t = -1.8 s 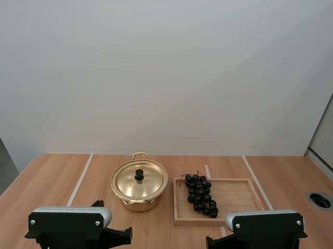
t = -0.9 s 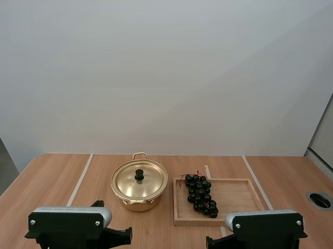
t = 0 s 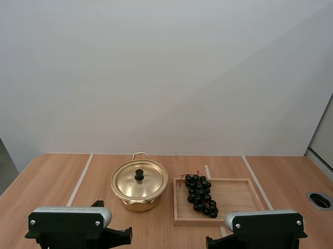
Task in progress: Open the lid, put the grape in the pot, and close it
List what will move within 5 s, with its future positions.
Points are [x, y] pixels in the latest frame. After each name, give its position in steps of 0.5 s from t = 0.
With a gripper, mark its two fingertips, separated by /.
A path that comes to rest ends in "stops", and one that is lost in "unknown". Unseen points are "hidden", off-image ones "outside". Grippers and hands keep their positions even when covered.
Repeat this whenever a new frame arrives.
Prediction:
robot's left gripper: [100, 207]/[100, 207] [100, 207]/[100, 207] [100, 207]/[100, 207] [100, 207]/[100, 207] [100, 207]/[100, 207] [100, 207]/[100, 207] [100, 207]/[100, 207] [100, 207]/[100, 207] [98, 196]/[98, 196] [81, 162]/[81, 162] [81, 174]/[99, 176]
robot's right gripper: [237, 219]/[237, 219] [237, 219]/[237, 219] [237, 219]/[237, 219] [237, 219]/[237, 219] [237, 219]/[237, 219] [237, 219]/[237, 219] [237, 219]/[237, 219] [237, 219]/[237, 219] [236, 216]/[236, 216] [250, 174]/[250, 174] [233, 190]/[247, 189]

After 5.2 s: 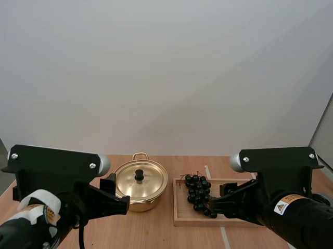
gold pot lid with black knob: [139, 179] [139, 179] [139, 179] [139, 179] [139, 179] [139, 174] [136, 151] [129, 114] [125, 92] stops
robot's left gripper: [76, 175]/[112, 179] [99, 156]/[129, 166] [127, 162]/[147, 173] [137, 162]/[154, 173] [134, 167]/[150, 178] [139, 173]/[145, 177] [138, 150]/[144, 154] [128, 93]/[137, 99] [122, 81]/[132, 89] stops
robot's right gripper: [222, 191]/[255, 190] [220, 180]/[255, 180] [215, 193]/[248, 193] [215, 193]/[248, 194] [215, 193]/[248, 194] [215, 193]/[248, 194] [213, 185]/[245, 182] [196, 187]/[223, 182] [187, 186]/[209, 185] [189, 193]/[210, 192] [191, 194]/[205, 194]

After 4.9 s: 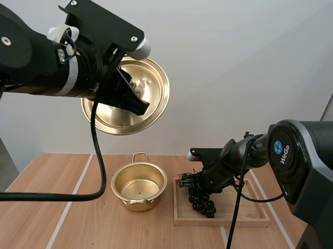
gold pot lid with black knob: [125, 95] [124, 86] [123, 77] [122, 67] [121, 65] [121, 65] [121, 65] [111, 67] [105, 77] [122, 120] [134, 161]
bunch of dark grapes: [199, 195] [179, 183] [159, 172] [139, 161] [136, 183] [136, 188] stops
robot's left gripper: [122, 83]/[132, 90] [122, 83]/[133, 90] [116, 56]/[129, 64] [115, 54]/[128, 62] [113, 52]/[127, 60] [113, 52]/[127, 60] [113, 52]/[127, 60] [104, 53]/[118, 62] [96, 56]/[109, 64] [122, 108]/[131, 114] [137, 154]/[143, 159]
robot's right gripper: [191, 194]/[206, 194] [194, 180]/[205, 180] [158, 155]/[168, 152] [136, 156]/[145, 153] [136, 179]/[143, 175] [133, 187]/[150, 175] [132, 176]/[151, 163] [147, 165]/[147, 165] [178, 185]/[178, 185] [208, 196]/[208, 196] [215, 202]/[215, 202]

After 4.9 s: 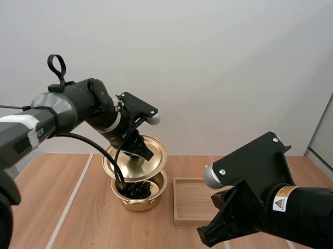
gold pot lid with black knob: [134, 158] [135, 171] [137, 178] stops
robot's left gripper: [136, 150]/[142, 155] [137, 166]/[143, 171] [140, 172]/[145, 177] [138, 170]/[150, 181] [136, 152]/[153, 167] [137, 145]/[138, 146] [123, 141]/[123, 141] [104, 153]/[104, 153] [93, 165]/[93, 165] [99, 188]/[99, 188] [100, 202]/[100, 202]
robot's right gripper: [215, 202]/[215, 202] [215, 202]/[215, 202] [215, 202]/[215, 202] [215, 202]/[215, 202] [213, 203]/[213, 202] [212, 202]/[212, 202] [213, 200]/[213, 200] [252, 163]/[252, 163] [251, 163]/[251, 163] [236, 197]/[236, 197] [234, 209]/[234, 209]

